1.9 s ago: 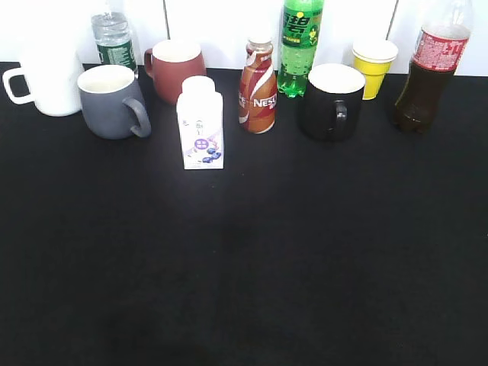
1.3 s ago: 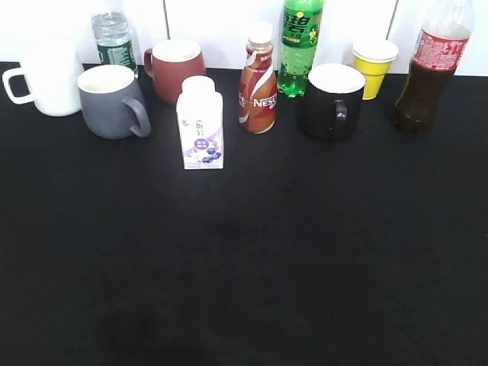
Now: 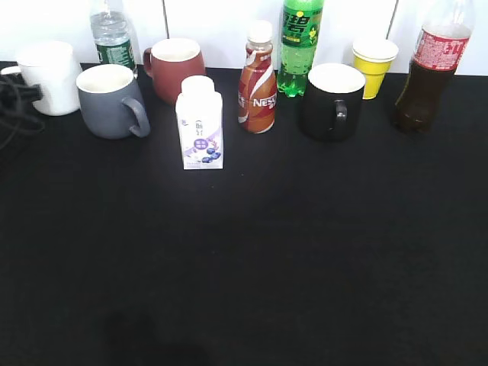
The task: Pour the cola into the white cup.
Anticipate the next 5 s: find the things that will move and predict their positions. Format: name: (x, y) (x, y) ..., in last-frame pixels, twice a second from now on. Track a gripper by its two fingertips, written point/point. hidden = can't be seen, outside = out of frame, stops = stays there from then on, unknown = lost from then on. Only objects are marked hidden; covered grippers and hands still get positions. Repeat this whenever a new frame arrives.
white cup: (48, 79) (16, 48) (63, 105) (69, 111) (69, 113) (69, 113) (94, 141) (120, 169) (142, 194) stops
cola bottle with red label: (435, 60) (435, 60) (435, 60) (435, 60) (435, 60) (435, 60) (373, 68) (308, 76) (253, 82) (246, 82) (247, 82)
robot's left gripper: outside/(19, 81) outside (13, 80)/(18, 80) (22, 84)/(27, 84) (22, 85)/(27, 86) (22, 85)/(27, 86) (44, 90)/(49, 92) (103, 121)/(107, 124) (123, 143)/(126, 146) (122, 146)/(126, 149) (125, 144)/(129, 146)
robot's right gripper: outside outside outside (472, 90)/outside (415, 79)/(456, 81) (405, 80)/(429, 79) (383, 4)/outside (261, 87)/(273, 53) (264, 78)/(269, 45) (265, 61)/(267, 28) (266, 59)/(266, 26)

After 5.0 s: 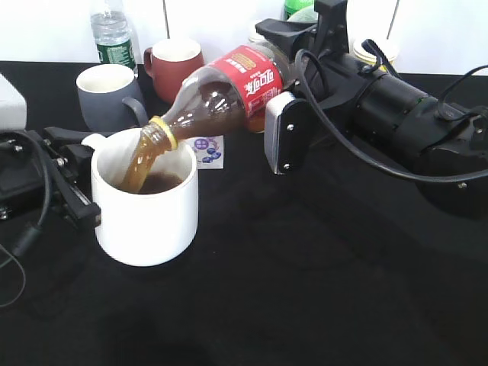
white cup: (143, 196) (144, 191) (130, 156) (93, 123) (56, 92) (42, 78) (50, 82) stops
cola bottle with red label: (247, 82) (248, 77) (278, 59) (365, 32) (410, 41) (436, 46) (458, 48) (472, 39) (438, 46) (424, 57) (423, 58)
robot's left gripper: (125, 144)/(129, 146) (125, 137)/(128, 140) (113, 112)/(117, 114) (23, 90)/(27, 91) outside (17, 73)/(20, 73) outside/(12, 91) (9, 85)/(30, 88) (43, 93)/(64, 98) (44, 93)/(65, 98) outside/(21, 114)
robot's right gripper: (266, 59)/(266, 26) (265, 62)/(268, 29) (254, 69)/(273, 39) (349, 67)/(379, 62) (379, 80)/(412, 75) (379, 82)/(411, 77) (399, 80)/(432, 78) (481, 33)/outside (401, 70)/(424, 69) (393, 84)/(431, 82) (440, 114)/(485, 109)

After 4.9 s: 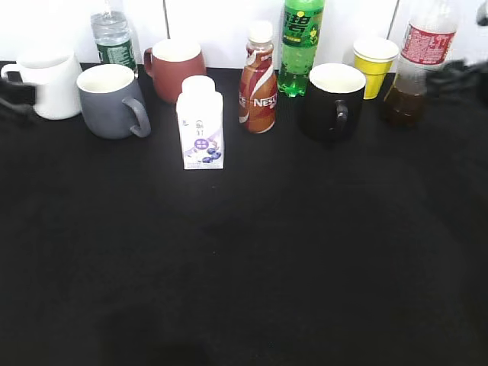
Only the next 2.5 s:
robot's left gripper: (13, 90)/(36, 94) outside outside stops
robot's right gripper: (432, 81)/(476, 77) outside outside stops

